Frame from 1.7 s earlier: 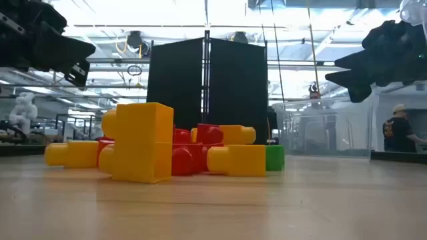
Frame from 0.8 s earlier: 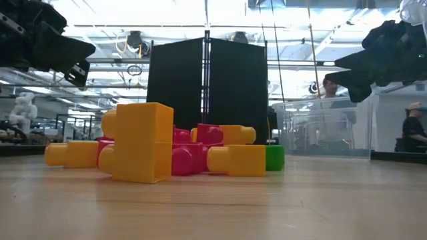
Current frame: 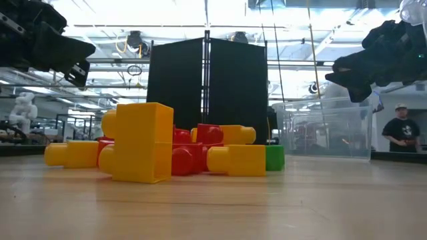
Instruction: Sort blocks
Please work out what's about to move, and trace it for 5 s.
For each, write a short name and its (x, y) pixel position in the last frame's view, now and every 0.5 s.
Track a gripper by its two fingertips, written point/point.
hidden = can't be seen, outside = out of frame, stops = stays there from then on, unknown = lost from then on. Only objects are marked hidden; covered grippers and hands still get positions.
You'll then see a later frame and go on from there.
robot's left gripper: (94, 52)/(94, 52) (94, 52)/(94, 52) (94, 52)/(94, 52) (96, 25)/(96, 25) (95, 0)/(95, 0) outside outside (130, 10)/(131, 8) (151, 63)/(158, 62) (151, 120)/(156, 121) (154, 134)/(156, 137)
robot's right gripper: (335, 64)/(326, 76) (335, 63)/(327, 76) (334, 60)/(327, 77) (329, 59)/(325, 78) (330, 41)/(324, 61) (333, 30)/(326, 51) (340, 12)/(330, 33) (339, 16)/(329, 38) (336, 25)/(327, 45) (335, 28)/(327, 49) (335, 28)/(327, 49)

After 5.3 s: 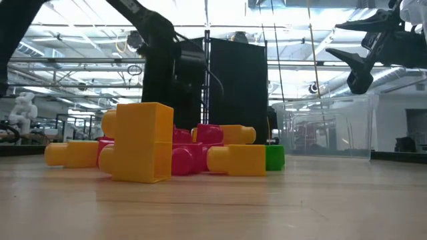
long green block: hidden hidden (158, 95) (103, 19) hidden hidden hidden hidden hidden hidden hidden
robot's left gripper: (151, 147)/(151, 151) (151, 154)/(151, 154) (157, 115)/(157, 115) (121, 2)/(121, 2) outside outside outside outside outside outside outside
robot's right gripper: (335, 28)/(327, 49) (334, 33)/(326, 54) (333, 34)/(326, 55) (333, 35)/(326, 56) (333, 35)/(326, 56) (333, 35)/(326, 56) (333, 35)/(326, 56) (333, 35)/(326, 56) (335, 30)/(326, 51) (337, 23)/(327, 44) outside

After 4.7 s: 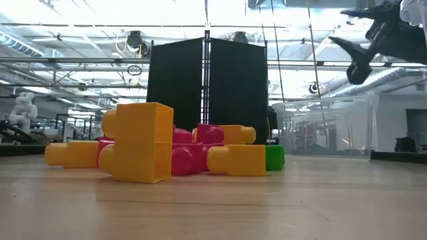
robot's left gripper: outside outside outside (156, 40)/(156, 37) (144, 73)/(131, 72) (136, 100)/(123, 98) (128, 131)/(114, 133) (134, 136)/(121, 138) (126, 160)/(112, 162) (127, 151)/(121, 152) (150, 66)/(148, 62)
robot's right gripper: (340, 13)/(330, 35) outside outside outside outside outside outside outside outside outside outside

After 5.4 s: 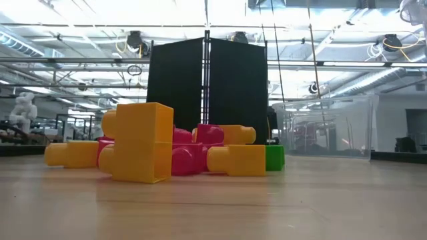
red block: (179, 143) (179, 143) (179, 143) (179, 143) (179, 143) (179, 143) (179, 143) (179, 143) (178, 142) (178, 140) (196, 113)
robot's left gripper: outside outside outside outside outside (160, 40)/(174, 34) (163, 100)/(180, 103) (167, 109)/(185, 111) (166, 126)/(184, 131) (172, 138)/(178, 139) (181, 111)/(182, 111)
robot's right gripper: outside outside outside outside outside outside outside/(380, 2) outside/(380, 5) stops

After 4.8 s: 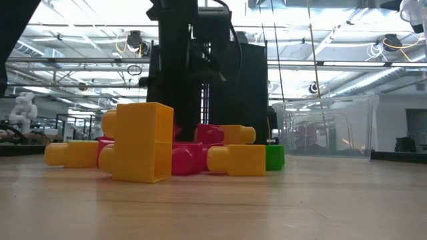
red block: (177, 139) (224, 74) (247, 42) (267, 46) (284, 51) (292, 61) (299, 66) (297, 73) (295, 78) (293, 83) (300, 121)
robot's left gripper: (178, 125)/(178, 125) (221, 76)/(221, 75) (258, 32)/(258, 32) (281, 36)/(281, 36) (295, 47)/(295, 47) (303, 57)/(303, 57) (307, 57)/(310, 54) (301, 61)/(310, 54) (295, 74)/(304, 66) (295, 72)/(304, 64) (295, 77)/(304, 69)

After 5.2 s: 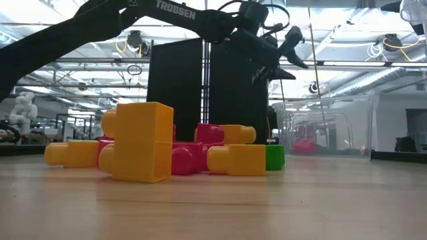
robot's left gripper: (299, 74)/(307, 66) outside outside outside outside outside outside outside outside outside outside
robot's right gripper: outside/(381, 9) outside/(382, 7) outside outside outside/(379, 6) (383, 16)/(383, 29) (382, 16)/(382, 28) outside outside outside outside

